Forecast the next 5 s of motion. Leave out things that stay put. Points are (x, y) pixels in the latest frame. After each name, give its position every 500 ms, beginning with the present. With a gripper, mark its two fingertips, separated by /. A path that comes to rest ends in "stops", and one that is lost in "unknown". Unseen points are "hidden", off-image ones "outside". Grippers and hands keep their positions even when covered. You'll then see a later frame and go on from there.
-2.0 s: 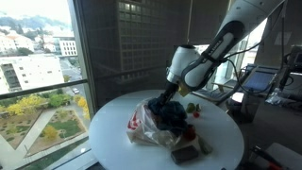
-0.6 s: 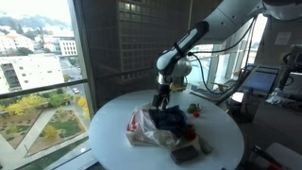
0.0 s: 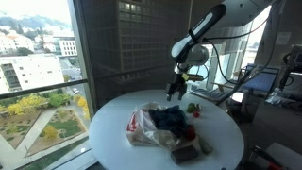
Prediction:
dark blue cloth: (169, 120) (169, 121) (169, 121) (169, 121) (167, 120) (165, 120) stops
gripper: (179, 100)/(170, 101) (186, 109)/(175, 108) (185, 114)/(174, 113) (177, 115)/(173, 113) (170, 111)/(169, 110) (163, 111)/(162, 110) (159, 117)/(158, 117) (153, 114)/(152, 115) (154, 122)/(154, 122) (152, 120)/(150, 122) (153, 105)/(147, 108)

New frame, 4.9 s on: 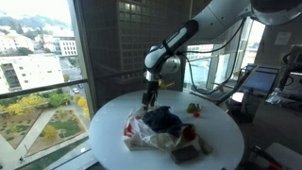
dark blue cloth: (163, 121) (163, 121) (163, 121) (162, 121) (162, 120) (160, 120) (158, 120) (157, 120) (157, 120) (156, 120) (155, 118)
gripper: (152, 107)/(147, 111) (170, 99)/(164, 105) (183, 111)/(178, 118) (180, 118)/(175, 125) (174, 123)/(172, 125) (167, 120)/(167, 120) (160, 113)/(159, 113) (160, 117)/(159, 117) (157, 122)/(157, 122) (159, 125)/(158, 127) (155, 113)/(152, 120)

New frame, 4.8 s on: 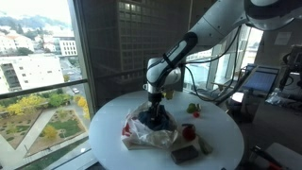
dark blue cloth: (155, 119) (155, 118) (155, 118) (155, 118) (155, 118) (156, 118) (156, 118) (156, 118) (156, 116) (158, 111) (163, 110)
white plastic bag with red print: (150, 127) (150, 126) (150, 126) (150, 126) (150, 126) (150, 126) (149, 126) (149, 126) (149, 123) (152, 115) (160, 111)
gripper: (156, 119)/(154, 123) (155, 106)/(151, 114) (157, 92)/(155, 102) (158, 91)/(154, 100) (153, 95)/(149, 104) (153, 102)/(149, 110) (153, 108)/(151, 115) (153, 107)/(153, 110) (158, 96)/(158, 98) (168, 80)/(167, 82) (182, 75)/(181, 77)

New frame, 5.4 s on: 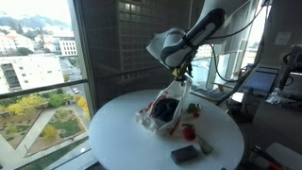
gripper: (192, 77)/(189, 80) (188, 68)/(179, 77) (177, 75)/(166, 83) (164, 94)/(155, 100) (157, 112)/(150, 116) (161, 122)/(156, 124) (158, 125)/(156, 126) (156, 129)/(155, 130) (145, 108)/(145, 108) (148, 96)/(148, 96) (148, 95)/(148, 94)

